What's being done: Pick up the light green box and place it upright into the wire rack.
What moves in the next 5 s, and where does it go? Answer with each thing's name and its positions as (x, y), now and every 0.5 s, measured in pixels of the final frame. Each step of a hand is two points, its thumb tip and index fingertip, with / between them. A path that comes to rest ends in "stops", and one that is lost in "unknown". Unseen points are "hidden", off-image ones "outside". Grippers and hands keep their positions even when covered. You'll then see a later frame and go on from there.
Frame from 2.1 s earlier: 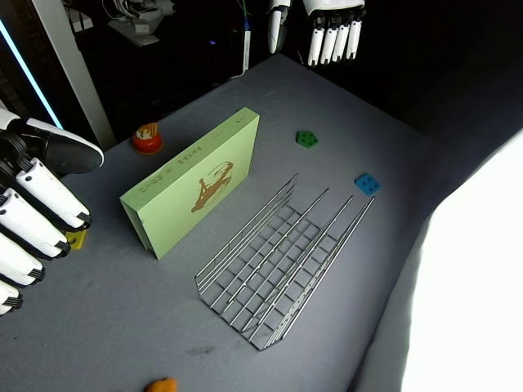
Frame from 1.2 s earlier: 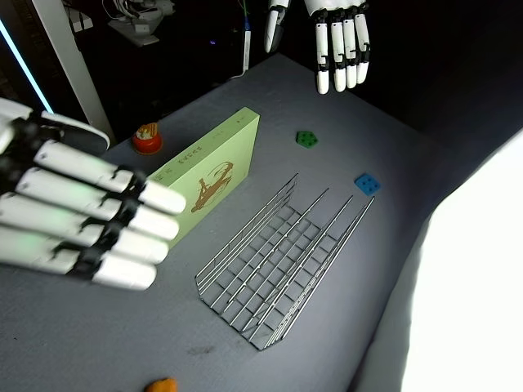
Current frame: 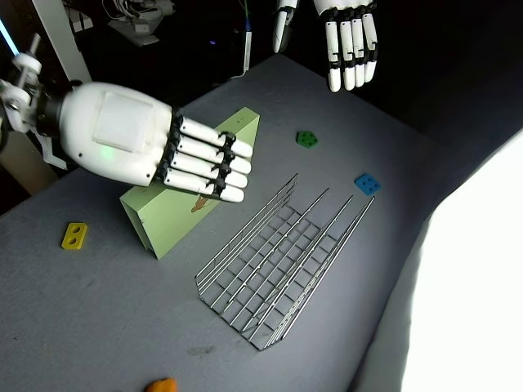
light green box: (193, 179) (193, 179) (193, 179) (193, 179) (193, 179) (193, 179) (193, 179) (188, 177) (178, 173) (182, 160) (202, 149)
left robot hand: (179, 133)/(251, 152) (180, 140)/(248, 159) (181, 138)/(249, 157) (180, 139)/(247, 157) (180, 139)/(247, 158) (180, 140)/(247, 160) (180, 141)/(248, 161) (179, 145)/(234, 163) (177, 149)/(209, 161) (179, 128)/(215, 141) (194, 106)/(240, 119)
right robot hand: (277, 51)/(335, 91) (270, 52)/(327, 93) (269, 53)/(326, 93) (270, 54)/(326, 94) (269, 54)/(325, 94) (266, 54)/(321, 95) stops

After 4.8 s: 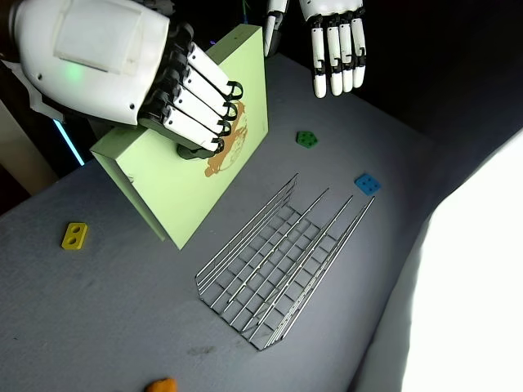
light green box: (189, 132) (221, 174) (240, 170) (254, 179) (260, 190) (260, 206) (258, 223) (259, 229) (259, 227) (260, 219) (265, 224)
left robot hand: (180, 87)/(224, 100) (214, 136)/(264, 148) (236, 128)/(282, 140) (251, 143)/(296, 156) (260, 160)/(302, 173) (261, 181)/(298, 196) (259, 201)/(295, 217) (261, 208)/(297, 224) (257, 204)/(299, 221) (254, 197)/(302, 217) (253, 191)/(317, 214)

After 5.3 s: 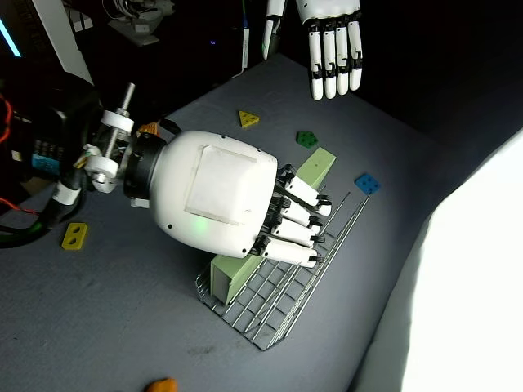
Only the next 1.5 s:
left robot hand: (253, 188)/(326, 212) (203, 178)/(284, 209) (152, 203)/(245, 245) (137, 198)/(233, 243)

